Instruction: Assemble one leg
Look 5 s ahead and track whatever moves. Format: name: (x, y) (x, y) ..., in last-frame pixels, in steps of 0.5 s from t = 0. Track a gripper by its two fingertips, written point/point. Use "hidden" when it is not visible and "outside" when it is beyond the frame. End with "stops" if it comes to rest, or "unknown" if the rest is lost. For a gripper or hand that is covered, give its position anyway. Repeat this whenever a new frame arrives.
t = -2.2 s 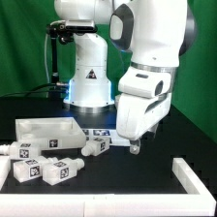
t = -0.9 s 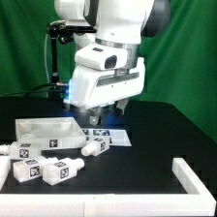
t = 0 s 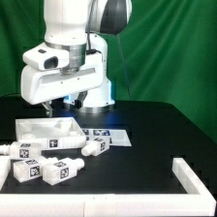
white square tabletop: (50, 134) (50, 134) (50, 134) (50, 134) (50, 134) (50, 134) (50, 134) (55, 131) (61, 126) (65, 118) (67, 122)
white table leg: (96, 146) (96, 146) (96, 146) (96, 146) (96, 146) (96, 146) (96, 146) (98, 147) (102, 148) (113, 152) (113, 152)
gripper: (52, 115)/(75, 108) (28, 118)/(51, 112) (19, 118)/(42, 112) (5, 119)/(30, 115) (6, 120)/(31, 116) (1, 135)/(26, 131) (2, 136)/(22, 134) (11, 135)/(13, 135) (25, 123)/(28, 123) (26, 117)/(28, 116) (29, 115)/(32, 115)

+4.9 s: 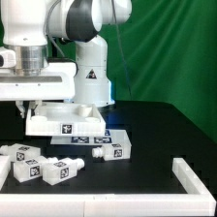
white square tabletop: (65, 120) (75, 130) (91, 143) (106, 162) (121, 167) (135, 172) (145, 175) (147, 176) stops
gripper: (28, 117)/(30, 117) (33, 128)/(36, 128) (43, 134)/(46, 134) (63, 161)/(66, 161) (89, 168)/(92, 168) (98, 175)/(101, 176) (93, 169)/(96, 169) (100, 174)/(103, 174) (100, 179)/(105, 179) (86, 172)/(117, 173) (68, 143)/(103, 144)

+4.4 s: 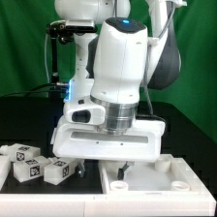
gripper: (90, 177)/(114, 178) (69, 143)/(104, 144) (62, 143)/(97, 145) (36, 143)/(70, 146) (28, 144)/(59, 147) (23, 148)/(54, 151) (18, 154)/(47, 161) (47, 167)/(76, 178) (41, 165)/(69, 173) (42, 156)/(71, 164) (35, 156)/(62, 164)

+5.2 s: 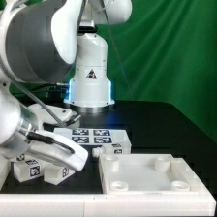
white table leg: (61, 170) (61, 170) (61, 170) (61, 170) (62, 170) (64, 168) (75, 157) (73, 159) (47, 181) (40, 182) (40, 182)
gripper: (39, 154)/(66, 163) (44, 163)/(72, 171) (47, 171)/(75, 180) (46, 171)/(73, 180) (48, 172)/(74, 181) (54, 174)/(67, 179) (73, 148)/(87, 152) (82, 146)/(97, 149) (139, 131)/(155, 133) (117, 131)/(147, 132) (67, 130)/(105, 131)

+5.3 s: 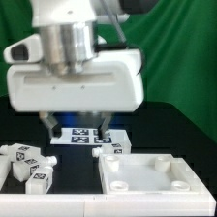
white table leg: (40, 182) (40, 182) (40, 182) (40, 182) (40, 182) (41, 181) (53, 173) (70, 155) (81, 134) (85, 124) (68, 132)
gripper: (59, 137)/(98, 138) (14, 150)/(50, 152) (7, 164)/(45, 165) (16, 181)/(53, 184) (19, 186)/(55, 190) (24, 187)/(46, 189) (43, 174)/(58, 176) (62, 153)/(77, 154) (71, 137)/(85, 137) (77, 126)/(90, 127) (61, 132)/(73, 133)

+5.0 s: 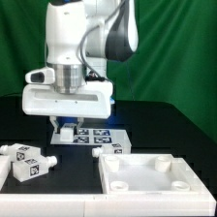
white table leg: (68, 132) (70, 140) (69, 140) (69, 140) (68, 140) (68, 140) (68, 140) (68, 140) (70, 140) (79, 127) (86, 115)
gripper: (61, 132)/(73, 133) (63, 141)/(74, 142) (55, 139)/(78, 141) (61, 139)/(88, 137) (50, 138)/(76, 134) (47, 137)/(74, 134) (52, 140)/(78, 143) (55, 136)/(80, 139) (64, 137)/(75, 138) (70, 125)/(81, 126) (79, 116)/(91, 117)

